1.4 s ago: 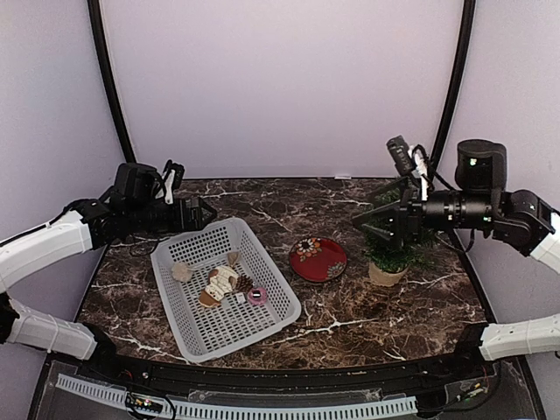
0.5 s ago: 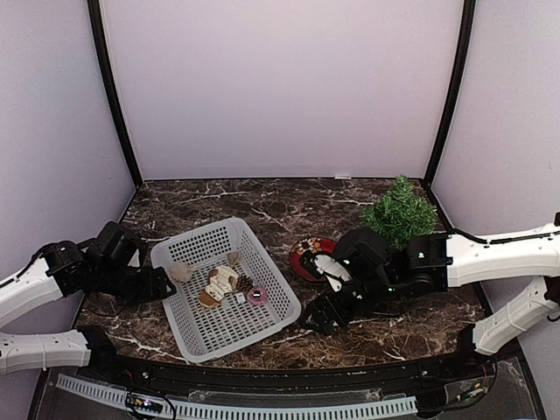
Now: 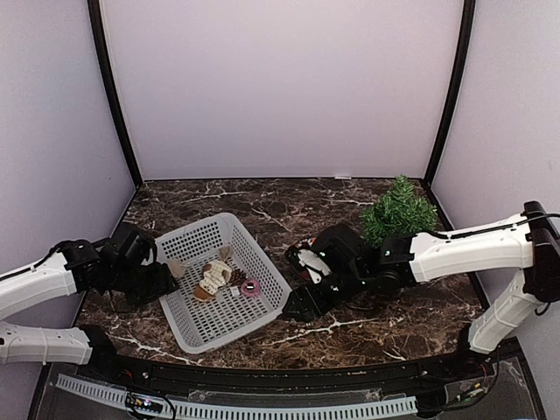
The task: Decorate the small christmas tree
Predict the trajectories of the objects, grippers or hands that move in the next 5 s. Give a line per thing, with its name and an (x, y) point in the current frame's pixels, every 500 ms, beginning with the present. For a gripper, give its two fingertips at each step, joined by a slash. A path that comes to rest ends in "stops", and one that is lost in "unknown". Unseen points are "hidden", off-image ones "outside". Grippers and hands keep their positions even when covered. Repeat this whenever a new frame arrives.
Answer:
white plastic basket: (220, 283) (212, 275) (204, 267) (196, 259) stops
red floral plate: (318, 259) (318, 259) (318, 259) (318, 259) (309, 244) (296, 221) hidden (296, 220) stops
small potted christmas tree: (396, 233) (396, 233) (396, 233) (396, 233) (395, 231) (392, 228) (392, 228) (392, 228) (392, 228) (391, 228) (375, 232)
wire string of fairy lights: (229, 292) (222, 285) (215, 277) (208, 270) stops
robot's left gripper: (157, 295)/(178, 285) (141, 258)/(160, 244) (138, 212)/(167, 198) (167, 222)/(198, 216) (169, 218)/(199, 211) (173, 221)/(203, 215) (185, 221)/(213, 216) (190, 220)/(217, 215) stops
robot's right gripper: (285, 312)/(307, 298) (240, 269)/(257, 262) (255, 245)/(280, 234) (305, 303)/(328, 297) (307, 272)/(327, 271) (288, 241)/(308, 238) (296, 212)/(326, 206) (431, 188)/(452, 201) (418, 242)/(433, 256) (402, 240)/(413, 252) (379, 245)/(388, 252)

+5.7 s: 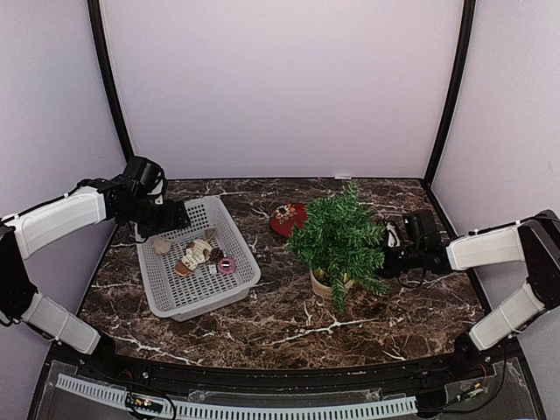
wire string of fairy lights: (208, 270) (208, 270) (208, 270) (208, 270) (208, 270) (208, 270) (210, 246) (212, 207) (214, 169) (217, 183) (222, 209)
robot's left gripper: (164, 229)/(190, 223) (179, 224)/(202, 221) (161, 199)/(181, 194) (171, 194)/(183, 195) (178, 199)/(186, 200) (185, 199)/(185, 199) (200, 169)/(201, 169) (188, 96)/(189, 96) (197, 87)/(198, 87) (206, 91)/(206, 91) (192, 188)/(203, 189)
robot's right gripper: (352, 259)/(364, 266) (380, 235)/(396, 244) (388, 213)/(405, 221) (387, 210)/(402, 216) (389, 199)/(402, 204) (390, 195)/(403, 200) (386, 174)/(398, 178) (342, 150)/(351, 147) (239, 170)/(251, 160) (213, 171)/(229, 161) (245, 197)/(262, 185)

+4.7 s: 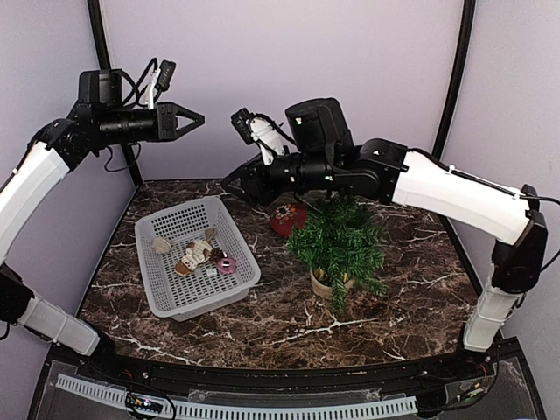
wire string of fairy lights: (217, 192) (227, 224) (233, 232) (236, 233) (238, 234) (238, 229) (237, 218) (233, 218) (229, 227) (231, 221) (265, 206)
robot's left gripper: (202, 121)/(204, 121) (189, 220)/(201, 220) (203, 224)/(217, 229) (223, 233)/(230, 237) (228, 237)/(230, 238) (229, 208)/(229, 209) (236, 187)/(236, 187) (233, 196)/(233, 196) (237, 199)/(237, 199) (238, 196)/(241, 198) (191, 159)/(205, 158)
robot's right gripper: (222, 185)/(239, 173) (258, 199)/(275, 187) (263, 212)/(279, 200) (268, 207)/(284, 196) (269, 207)/(285, 195) (271, 204)/(286, 192) (256, 195)/(271, 169) (252, 189)/(261, 165) (243, 194)/(246, 179) (248, 186)/(248, 185) (295, 127)/(296, 126)

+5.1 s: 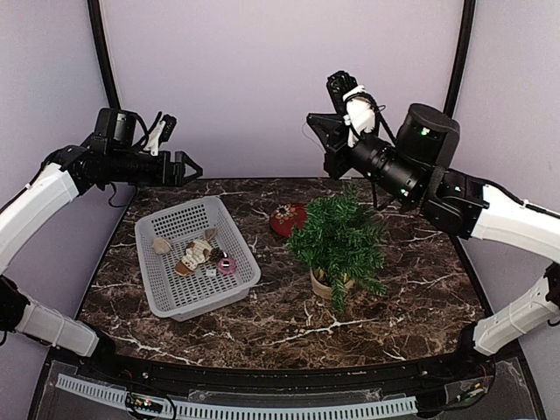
wire string of fairy lights: (278, 201) (304, 191) (318, 180) (322, 175) (321, 175) (324, 175) (330, 175) (343, 177) (369, 176) (396, 172) (398, 203)
robot's left gripper: (178, 173)/(201, 172) (167, 211)/(191, 215) (186, 246)/(201, 247) (201, 268)/(213, 271) (201, 281)/(215, 284) (207, 276)/(218, 279) (202, 250)/(208, 251) (198, 203)/(203, 204) (241, 192)/(246, 193) (283, 169)/(288, 170) (290, 206)/(294, 208)
robot's right gripper: (309, 119)/(310, 118) (335, 87)/(336, 86) (374, 42)/(375, 42) (368, 32)/(369, 32) (362, 35)/(362, 35) (361, 35)/(362, 35) (370, 41)/(370, 40) (421, 55)/(421, 55) (451, 87)/(452, 87) (505, 80)/(506, 80) (475, 112)/(476, 113)

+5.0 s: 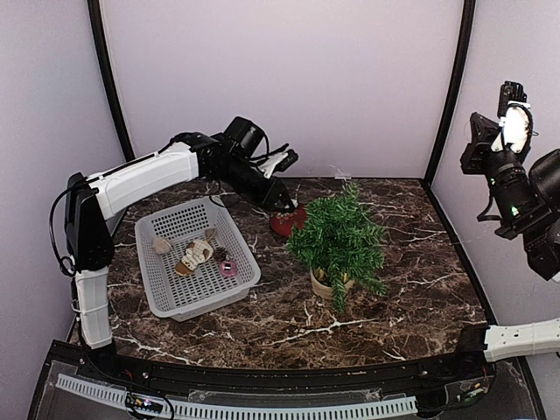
wire string of fairy lights: (398, 206) (389, 208) (389, 204) (387, 199) (379, 204) (386, 197) (388, 185) (379, 202) (372, 209) (373, 215) (376, 219)
robot's left gripper: (289, 210)/(293, 211) (270, 244)/(275, 245) (285, 209)/(290, 211) (282, 196)/(287, 196) (293, 207)/(297, 207) (299, 200)/(303, 201) (307, 188)/(311, 189) (297, 217)/(301, 218) (270, 227)/(275, 228) (282, 266)/(286, 268) (282, 284)/(286, 285)
robot's right gripper: (473, 115)/(474, 115) (471, 126)/(471, 126) (470, 114)/(471, 114) (467, 116)/(468, 116) (448, 126)/(449, 126) (471, 107)/(472, 107) (477, 95)/(478, 96) (463, 124)/(464, 124) (461, 137)/(462, 137) (468, 138)/(469, 139) (463, 140)/(464, 140)

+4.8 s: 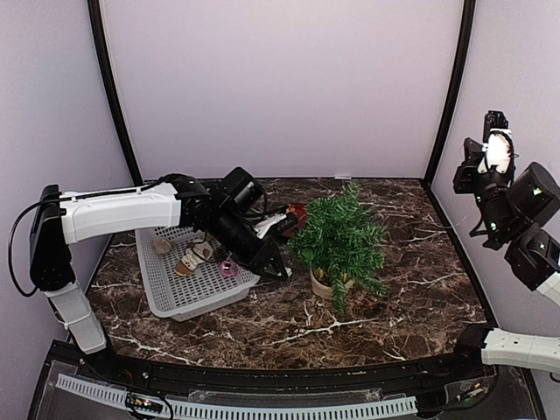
wire string of fairy lights: (374, 219) (377, 219) (376, 220) (370, 222) (369, 222) (373, 220) (378, 219) (383, 225) (388, 232) (393, 240) (381, 248)
robot's left gripper: (281, 277)/(285, 279) (292, 287)/(296, 289) (298, 288)/(302, 290) (285, 255)/(296, 262) (271, 233)/(286, 239) (266, 258)/(277, 264) (274, 264)/(274, 264) (292, 228)/(292, 229) (304, 220)/(305, 220) (304, 221)/(305, 221) (305, 227)/(306, 227)
robot's right gripper: (464, 141)/(465, 141) (468, 141)/(469, 141) (469, 148)/(470, 148) (463, 153)/(464, 153) (494, 152)/(494, 152) (499, 150)/(499, 150) (508, 146)/(509, 146) (519, 152)/(520, 152) (527, 171)/(528, 171) (535, 187)/(535, 187) (501, 215)/(501, 215)

